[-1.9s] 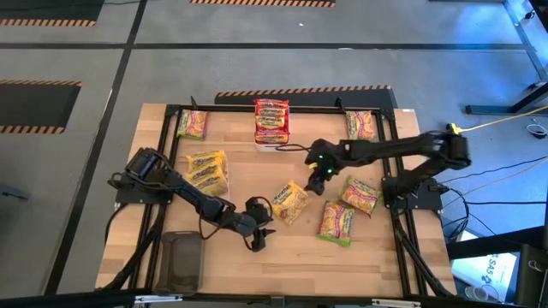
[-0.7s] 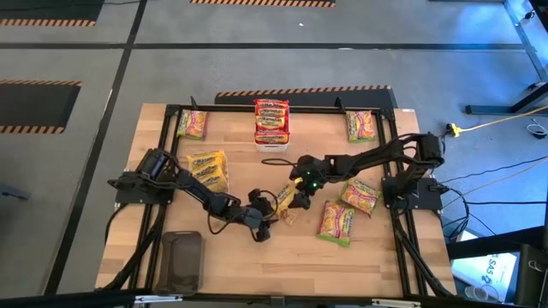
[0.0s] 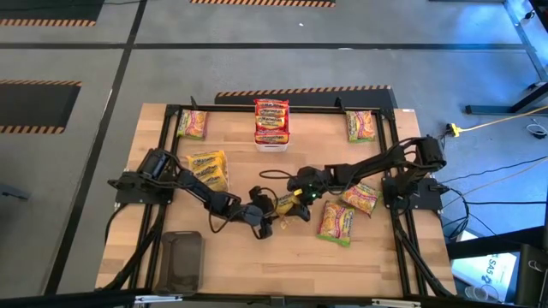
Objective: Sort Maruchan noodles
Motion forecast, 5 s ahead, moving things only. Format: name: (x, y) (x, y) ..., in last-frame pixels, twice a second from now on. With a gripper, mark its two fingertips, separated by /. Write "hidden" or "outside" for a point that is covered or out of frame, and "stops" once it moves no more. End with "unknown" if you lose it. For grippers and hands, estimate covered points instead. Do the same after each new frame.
yellow noodle packet: (287, 208) (285, 210) (280, 210) (274, 209) (269, 210) (266, 215) (264, 219) (264, 219) (264, 219) (265, 217) (267, 214)
robot's left gripper: (278, 206)/(280, 216) (274, 213)/(275, 224) (272, 198)/(273, 210) (272, 201)/(273, 215) (272, 205)/(272, 214) (268, 204)/(269, 212) stops
robot's right gripper: (285, 216)/(286, 206) (285, 212)/(285, 208) (280, 213)/(279, 208) (273, 213)/(272, 208) (271, 214)/(270, 208) (286, 217)/(284, 204) (292, 213)/(290, 200) (278, 229)/(278, 211) (263, 227)/(264, 209) (261, 221)/(261, 216) (269, 219)/(269, 213)

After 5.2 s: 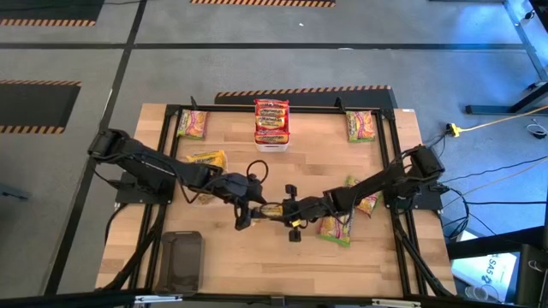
yellow noodle packet: (268, 212) (268, 210) (270, 210) (234, 192) (212, 182) (212, 186) (211, 189) (209, 192) stops
robot's left gripper: (268, 205)/(266, 217) (268, 207)/(267, 217) (266, 209)/(266, 215) (232, 189)/(233, 195) (209, 185)/(210, 191) (209, 190)/(211, 197) (207, 185)/(209, 195) (244, 185)/(243, 198) (275, 221)/(275, 233) (215, 191)/(220, 198) (198, 191)/(198, 191)
robot's right gripper: (270, 218)/(270, 212) (268, 218)/(268, 212) (273, 220)/(273, 208) (299, 213)/(299, 197) (298, 216)/(298, 200) (297, 216)/(297, 200) (296, 217)/(296, 201) (296, 221)/(295, 205) (317, 236)/(316, 220) (314, 234)/(314, 218) (313, 234)/(313, 217)

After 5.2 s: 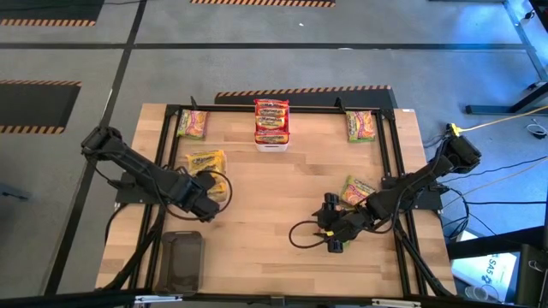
pink and green noodle packet: (336, 223) (336, 223) (336, 223) (336, 223) (333, 223) (322, 222) (318, 221) (315, 222) (305, 226) stops
robot's left gripper: (197, 192)/(197, 192) (198, 193)/(198, 193) (269, 229)/(269, 229) (304, 231)/(304, 231) (320, 230)/(320, 230) (314, 252)/(314, 252) (302, 226)/(302, 226) (301, 234)/(301, 234) (295, 246)/(295, 246) (287, 246)/(287, 246) (288, 240)/(288, 240)
robot's right gripper: (313, 234)/(313, 217) (313, 233)/(313, 217) (331, 248)/(329, 231) (345, 237)/(348, 221) (345, 226)/(350, 212) (320, 212)/(323, 198) (332, 242)/(334, 226) (324, 227)/(327, 212) (328, 228)/(330, 212) (321, 225)/(325, 215) (311, 228)/(316, 219)

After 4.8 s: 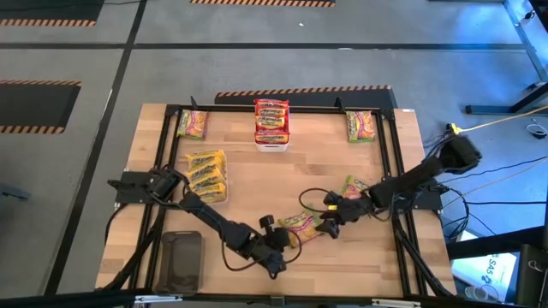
pink and green noodle packet: (301, 227) (301, 227) (302, 227) (301, 229) (300, 231) (300, 233) (300, 234) (301, 234) (270, 238) (218, 245) (185, 246)
robot's left gripper: (288, 242)/(288, 242) (289, 238)/(289, 238) (293, 237)/(293, 237) (287, 242)/(287, 242) (291, 232)/(292, 240) (295, 227)/(299, 244) (296, 230)/(300, 244) (297, 235)/(298, 241) (274, 235)/(275, 243) (215, 239)/(216, 247) (170, 242)/(171, 250)
robot's right gripper: (315, 228)/(320, 218) (306, 231)/(310, 223) (298, 236)/(301, 226) (300, 237)/(300, 233) (300, 242)/(300, 237) (297, 243)/(297, 237) (296, 245)/(295, 239) (296, 246)/(294, 238) (313, 256)/(309, 239) (311, 250)/(309, 233) (309, 246)/(308, 230)

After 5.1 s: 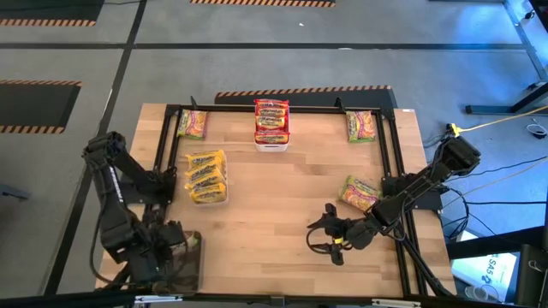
pink and green noodle packet: (181, 246) (186, 244) (191, 242) (192, 240) (193, 236) (195, 232) (195, 231) stops
dark grey plastic bin: (180, 262) (181, 262) (184, 261) (185, 260) (186, 258) (188, 255) stops
robot's left gripper: (170, 241)/(172, 249) (180, 244)/(181, 251) (188, 245)/(188, 252) (189, 240)/(190, 248) (191, 233)/(192, 242) (192, 233)/(192, 241) (196, 224)/(196, 238) (199, 222)/(199, 236) (202, 254)/(203, 268) (185, 252)/(194, 261) (181, 239)/(190, 248)

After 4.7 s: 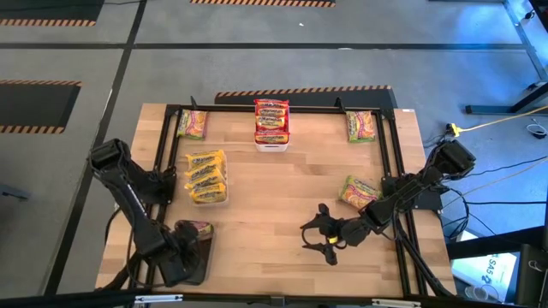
pink and green noodle packet: (360, 196) (360, 196) (360, 196) (360, 196) (360, 196) (360, 196) (360, 196) (347, 203) (320, 213) (309, 216) (309, 216)
robot's left gripper: (182, 248)/(191, 256) (182, 235)/(191, 244) (178, 240)/(186, 251) (232, 233)/(238, 245) (280, 226)/(283, 239) (293, 216)/(295, 229) (291, 220)/(292, 234) (292, 221)/(293, 234) (292, 222)/(293, 235) (296, 231)/(298, 244) (299, 232)/(301, 245)
robot's right gripper: (302, 246)/(301, 229) (302, 246)/(301, 229) (302, 246)/(301, 230) (301, 240)/(301, 224) (314, 212)/(316, 197) (334, 157)/(343, 148) (355, 184)/(355, 184) (350, 199)/(350, 198) (314, 213)/(315, 212) (317, 190)/(317, 189) (309, 197)/(312, 187)

